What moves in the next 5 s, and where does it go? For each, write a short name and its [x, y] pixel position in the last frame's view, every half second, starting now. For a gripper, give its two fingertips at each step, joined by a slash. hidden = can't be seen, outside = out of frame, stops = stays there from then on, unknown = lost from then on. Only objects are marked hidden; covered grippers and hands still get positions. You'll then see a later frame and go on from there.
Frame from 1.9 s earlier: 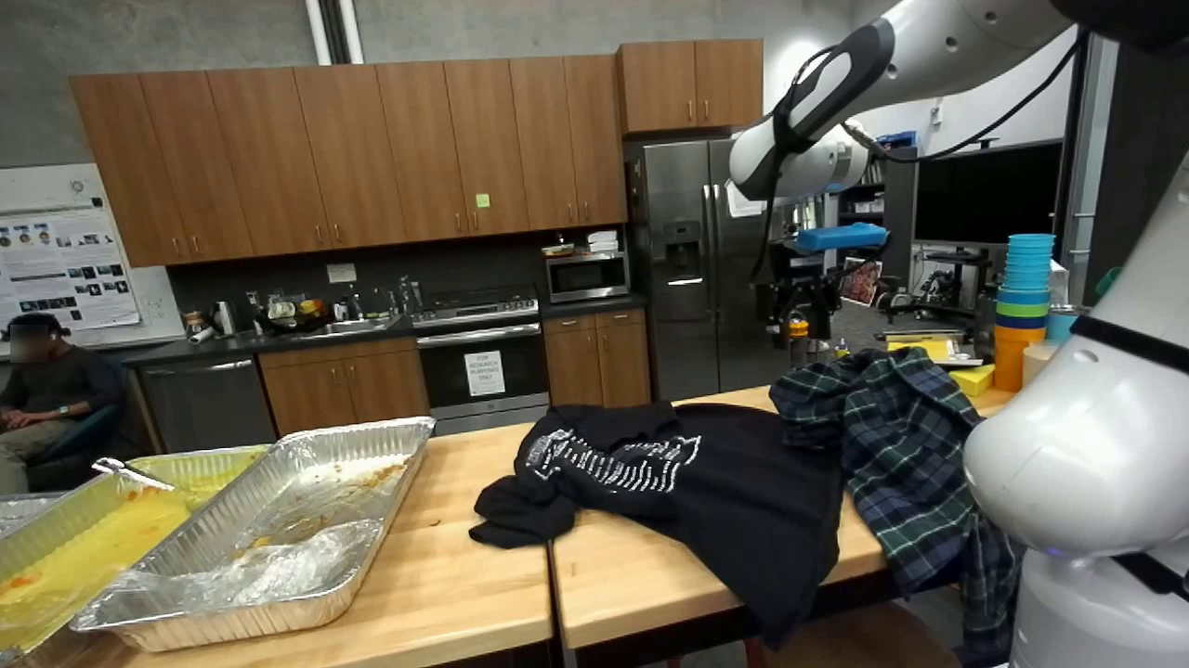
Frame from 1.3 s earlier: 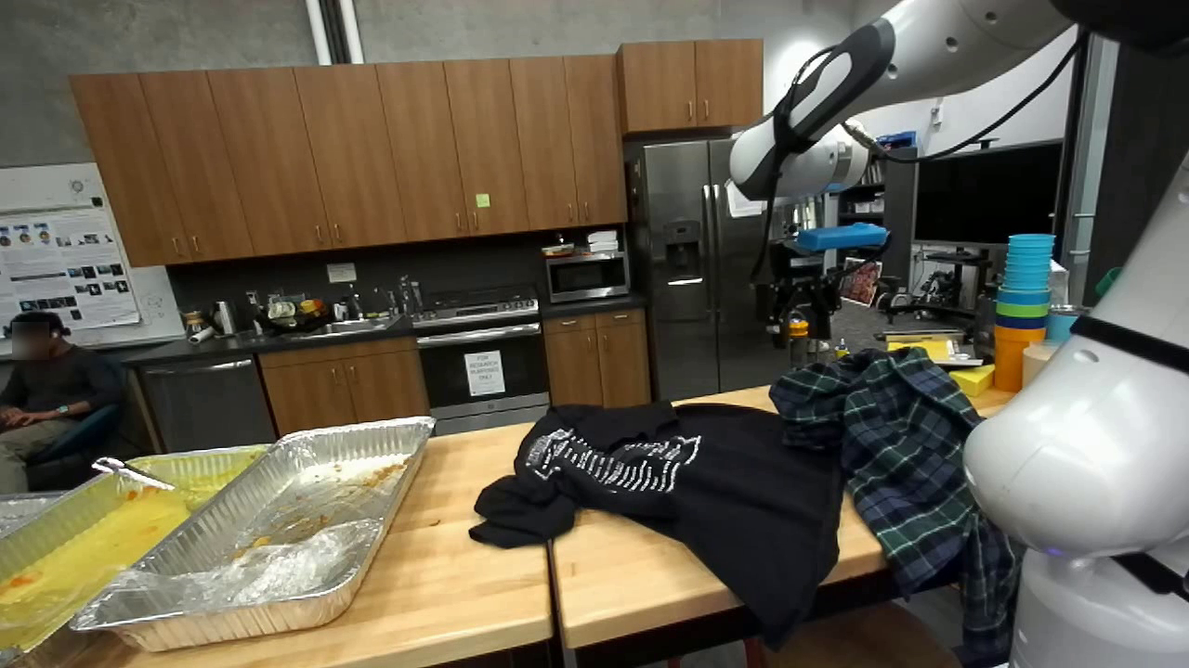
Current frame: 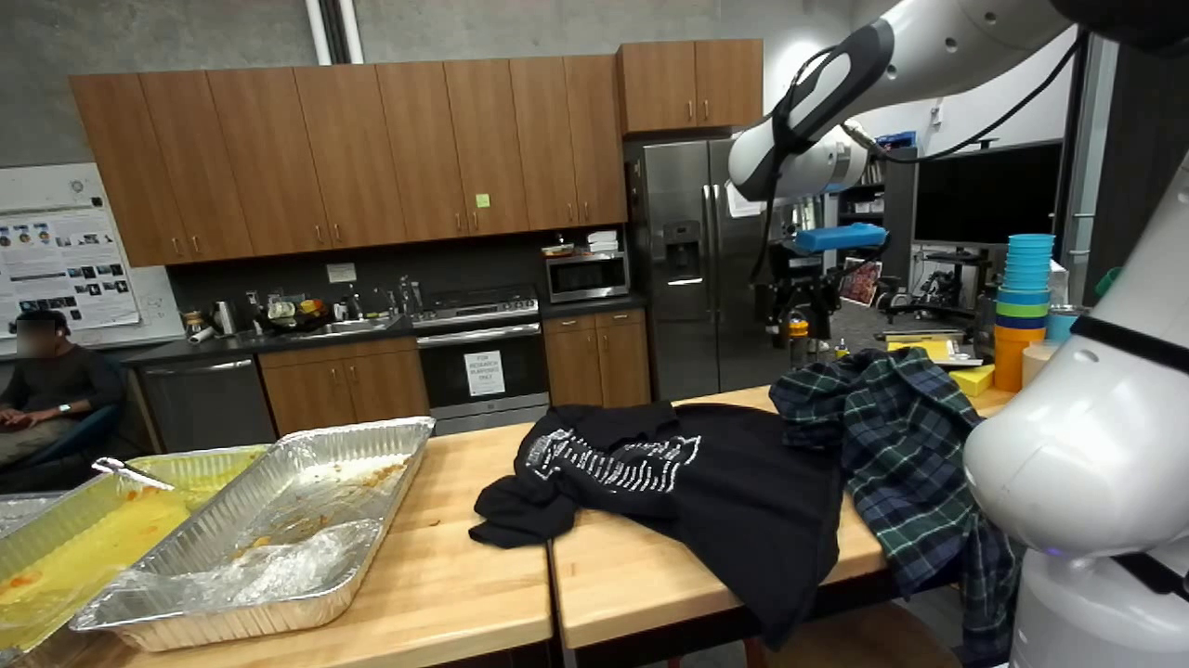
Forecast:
green plaid shirt: [909, 460] [909, 460] [909, 460] [907, 458] [900, 450] [892, 441] [874, 433] [839, 424] [814, 429] [805, 455] [799, 473]
gripper: [822, 342]/[781, 350] [806, 350]/[767, 375] [821, 371]/[785, 401] [865, 379]/[843, 401] [835, 377]/[831, 380] [820, 334]/[819, 335] [793, 285]/[791, 286] [751, 229]/[750, 230] [693, 230]/[692, 231] [647, 246]/[642, 253] [675, 242]/[658, 271]

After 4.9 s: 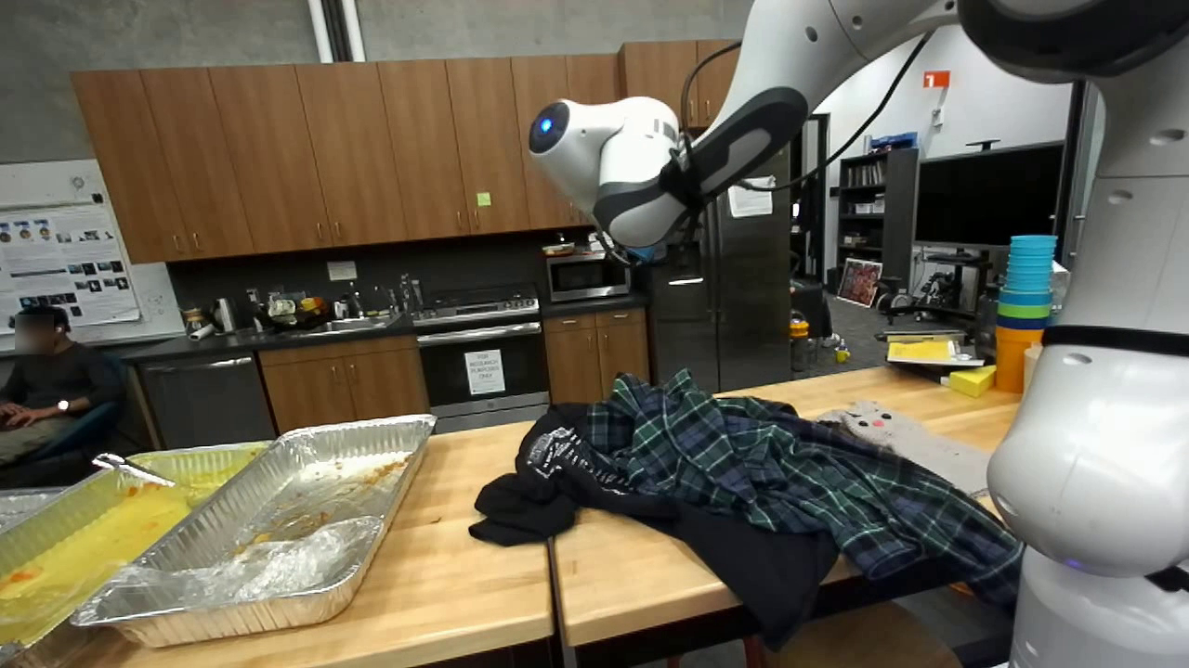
gripper: [659, 239]/[646, 262] [728, 273]/[700, 306] [782, 340]/[760, 370] [823, 366]/[804, 393] [794, 377]/[790, 406] [777, 374]/[788, 405] [754, 383]/[772, 412] [750, 400]/[766, 423] [754, 408]/[759, 416] [767, 395]/[767, 396] [824, 370]/[823, 371]

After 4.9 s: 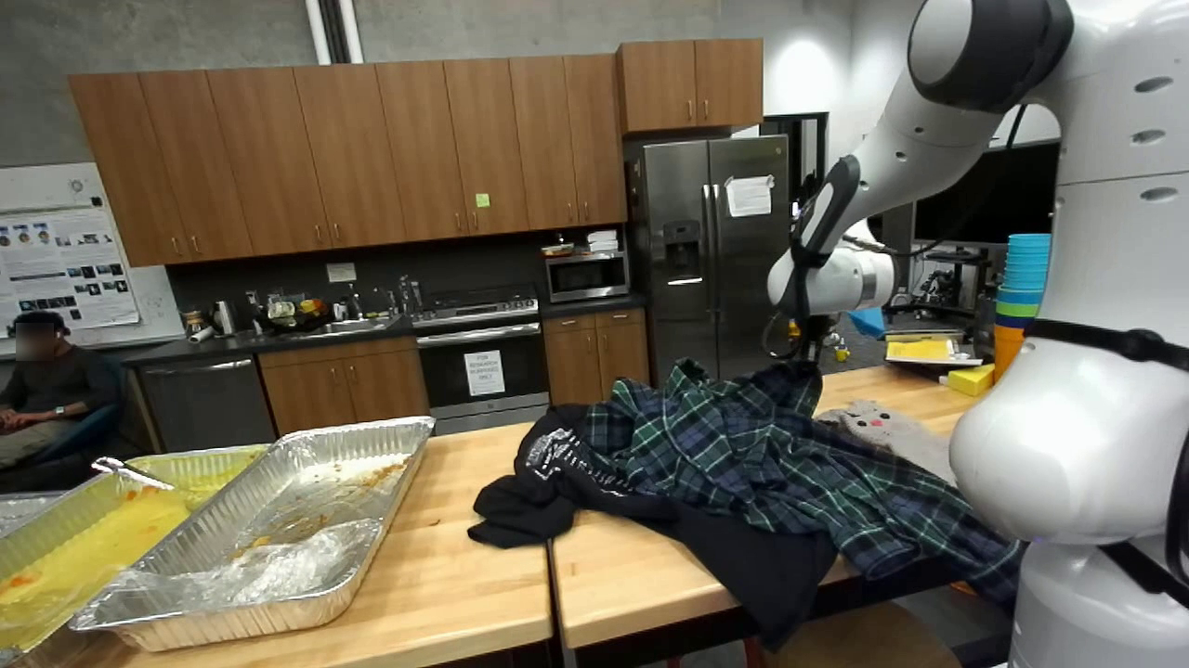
green plaid shirt: [799, 466] [816, 465] [836, 469] [849, 471] [857, 471] [867, 468] [879, 462] [884, 461] [879, 470] stops
black hoodie with white print: [687, 490] [690, 491] [703, 496] [712, 499] stops
gripper: [806, 376]/[805, 377] [874, 361]/[874, 362] [931, 368]/[929, 369] [951, 355]/[949, 356] [947, 325]/[945, 326] [950, 299]/[948, 299] [1001, 260]/[998, 260] [1045, 231]/[1040, 232] [1009, 256]/[976, 265] [901, 304]/[858, 320] [822, 329]/[792, 352]

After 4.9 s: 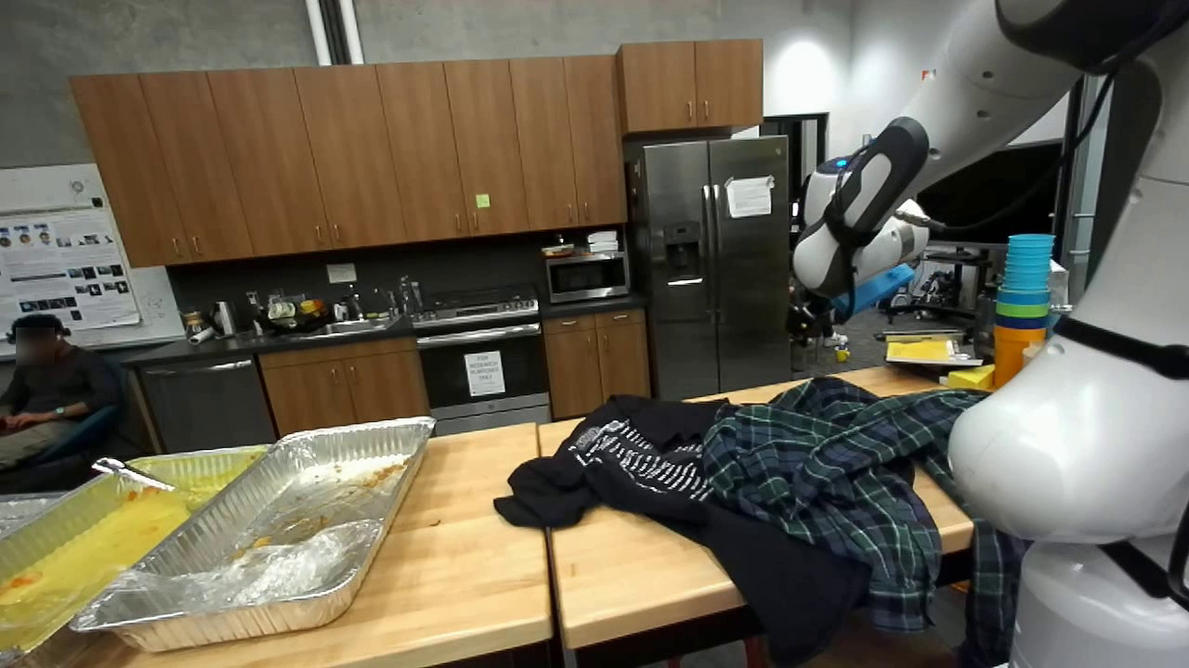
green plaid shirt: [873, 477] [873, 477] [873, 477] [873, 477] [873, 477] [873, 477] [873, 477] [874, 477] [876, 473] [880, 454] [877, 434]
gripper: [838, 323]/[803, 344] [784, 340]/[765, 368] [723, 351]/[719, 382] [701, 390]/[712, 416] [766, 390]/[771, 414] [760, 400]/[767, 423] [746, 410]/[753, 426] [748, 413]/[749, 415] [755, 398]/[755, 399] [782, 323]/[782, 323] [795, 286]/[795, 286]

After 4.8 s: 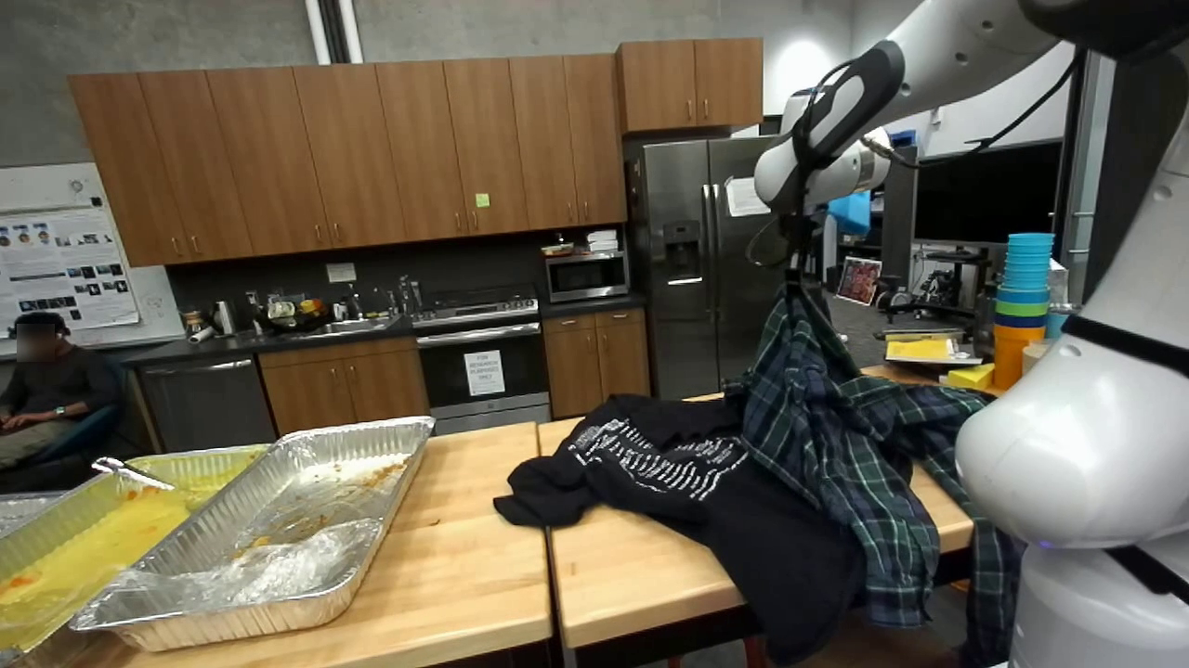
green plaid shirt: [879, 440] [875, 425] [865, 398] [852, 366] [843, 353] [836, 353] [807, 353] [772, 372] [783, 432] [790, 452] [790, 453]
gripper: [793, 293]/[793, 294] [796, 274]/[796, 275] [784, 230]/[783, 231] [763, 168]/[763, 169] [765, 127]/[765, 127] [747, 114]/[747, 114] [693, 104]/[693, 105] [651, 126]/[650, 126] [613, 211]/[612, 217] [581, 242]/[579, 266] [615, 278]/[607, 309]

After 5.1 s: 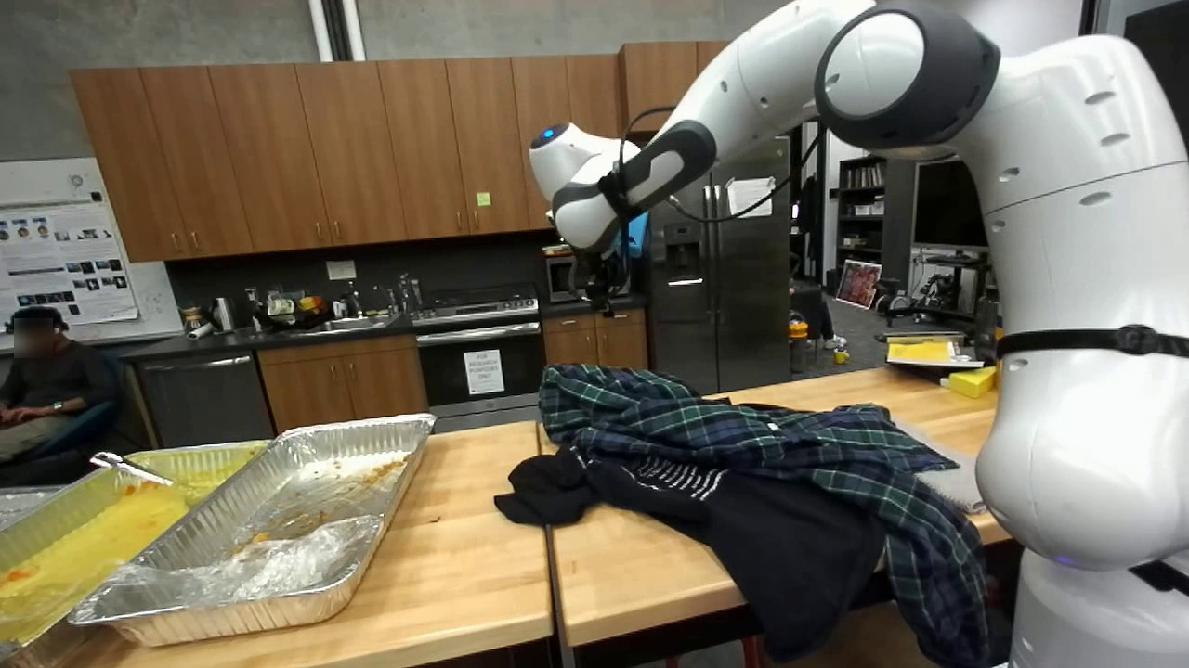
gripper: [619, 284]/[611, 315] [635, 332]/[637, 366] [675, 382]/[679, 420] [741, 376]/[742, 416] [766, 385]/[772, 421] [750, 415]/[763, 451] [750, 434]/[767, 468] [760, 453]/[768, 468] [760, 457]/[760, 458] [748, 444]/[749, 445] [719, 411]/[719, 412]

